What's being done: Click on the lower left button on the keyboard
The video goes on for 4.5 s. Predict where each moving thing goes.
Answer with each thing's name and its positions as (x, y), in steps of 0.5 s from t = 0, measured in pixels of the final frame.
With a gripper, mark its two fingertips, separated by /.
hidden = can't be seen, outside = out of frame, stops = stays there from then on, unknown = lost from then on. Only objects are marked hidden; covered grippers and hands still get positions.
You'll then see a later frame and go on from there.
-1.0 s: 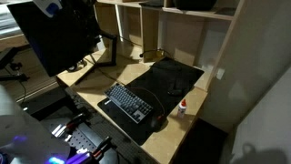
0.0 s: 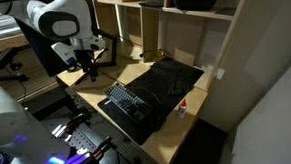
black robot gripper: (92, 82)/(95, 80) (88, 83)/(90, 82) (88, 84)/(90, 83) (95, 87)/(98, 86) (99, 90)/(102, 89) (100, 90)/(103, 89) (103, 92)/(105, 91) (105, 94)/(107, 93) stops

